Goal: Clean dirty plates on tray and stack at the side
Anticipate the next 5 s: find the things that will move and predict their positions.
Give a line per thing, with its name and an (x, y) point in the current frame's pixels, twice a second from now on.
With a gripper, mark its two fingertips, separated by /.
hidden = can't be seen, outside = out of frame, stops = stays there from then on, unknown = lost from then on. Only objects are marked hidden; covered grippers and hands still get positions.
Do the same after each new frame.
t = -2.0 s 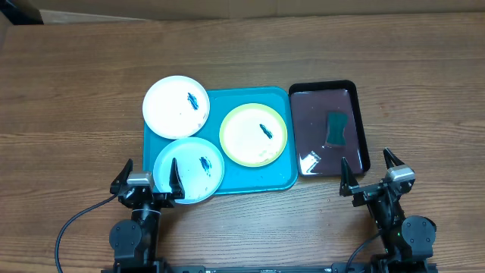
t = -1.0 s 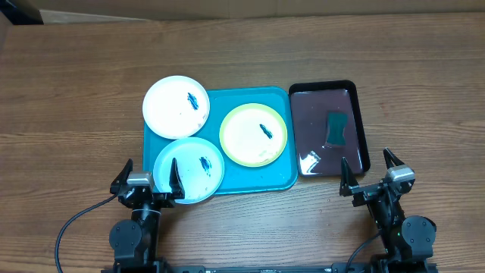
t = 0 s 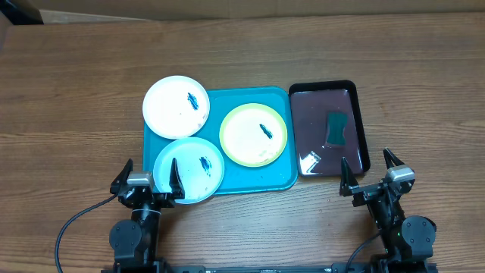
robot's left gripper: (133, 160)/(173, 159) (141, 165)/(180, 166) (150, 146)/(189, 138) (193, 134)/(197, 133) (197, 132)/(210, 129) (208, 129)/(217, 126) (215, 131)/(224, 129) (215, 134)/(223, 133) (216, 137)/(222, 136) stops

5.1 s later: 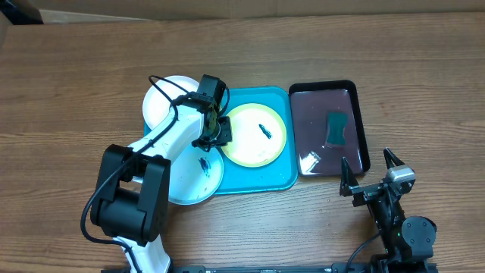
green sponge: (336, 129) (336, 129) (336, 129) (336, 129) (336, 129) (336, 129) (336, 129) (337, 130) (337, 136) (335, 139) (332, 135)
robot's right gripper: (344, 159)/(384, 150) (344, 159)/(384, 150) (344, 159)/(384, 150) (344, 159)/(384, 150) (359, 148)/(402, 140) (356, 89)/(392, 91) (336, 121)/(363, 123) (327, 139)/(351, 142) (323, 148)/(344, 151) (326, 133)/(346, 136) (321, 140)/(333, 140)

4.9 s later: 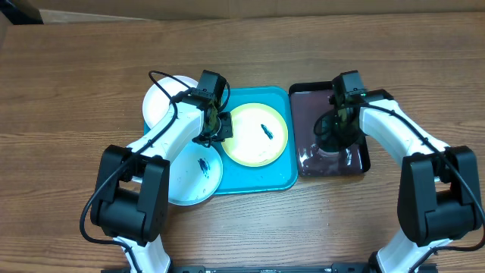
green sponge: (332, 135) (331, 135) (330, 135) (330, 135) (330, 135) (330, 134) (331, 135) (329, 135) (330, 135) (330, 126) (330, 125)
robot's right gripper: (328, 141)/(331, 141) (316, 129)/(337, 130) (319, 127)/(340, 127) (318, 125)/(338, 126) (318, 125)/(337, 125) (322, 127)/(333, 127) (319, 132)/(339, 133) (320, 137)/(332, 137) (327, 140)/(327, 140) (330, 124)/(330, 124) (331, 126)/(331, 126)

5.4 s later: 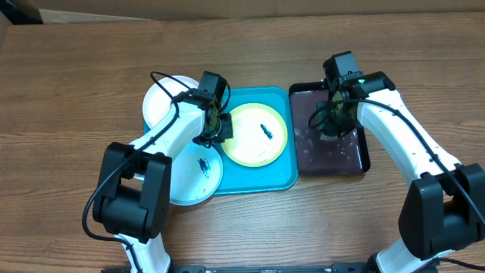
green sponge: (330, 124) (323, 103) (311, 95) (294, 108) (276, 121) (275, 128) (274, 131) (264, 136) (251, 140) (270, 129) (318, 121)
robot's right gripper: (331, 125)/(331, 125) (333, 116)/(333, 116) (303, 99)/(303, 98) (281, 115)/(281, 115) (277, 122)/(277, 122) (280, 129)/(280, 129) (275, 137)/(275, 137) (263, 142)/(263, 142) (246, 150)/(246, 150) (272, 126)/(272, 126) (320, 123)/(320, 123)

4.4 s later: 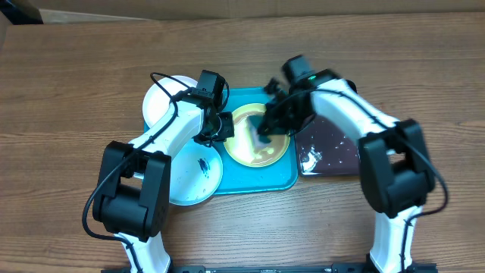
yellow-green plate: (257, 135) (256, 135) (255, 134) (251, 98) (275, 91) (308, 76) (337, 60) (346, 61) (332, 78) (302, 78) (214, 64)
green sponge: (259, 131) (313, 120) (339, 125) (342, 129) (335, 136) (333, 139) hidden hidden hidden hidden (333, 139)
robot's left gripper: (224, 136)/(224, 136) (221, 137)/(227, 136) (222, 136)/(222, 136) (216, 100)/(216, 100) (232, 86)/(232, 86) (271, 71)/(271, 71) (324, 49)/(324, 49) (335, 45)/(335, 45) (324, 52)/(324, 52) (281, 82)/(281, 82) (161, 68)/(161, 68)
robot's right gripper: (261, 134)/(261, 134) (314, 123)/(314, 123) (336, 124)/(336, 124) (339, 129)/(340, 129) (326, 120)/(348, 123) (393, 87)/(424, 108) (401, 88)/(432, 110) stops

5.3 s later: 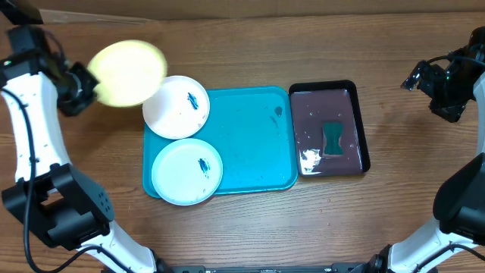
yellow-green plate: (127, 74) (95, 95) (98, 114) (105, 117) stops
white plate: (176, 107) (176, 107) (176, 107) (176, 107) (176, 107) (176, 107) (176, 107) (176, 107) (177, 107) (189, 110) (201, 113)
robot's left gripper: (98, 96)/(98, 95) (55, 116)/(56, 116) (69, 130)/(70, 129) (87, 115)/(102, 102) (125, 112)/(138, 105) (138, 116)/(149, 111) (140, 113)/(150, 109) (140, 109)/(147, 106) (144, 111)/(145, 110) (158, 118)/(158, 118) (176, 122)/(176, 122)

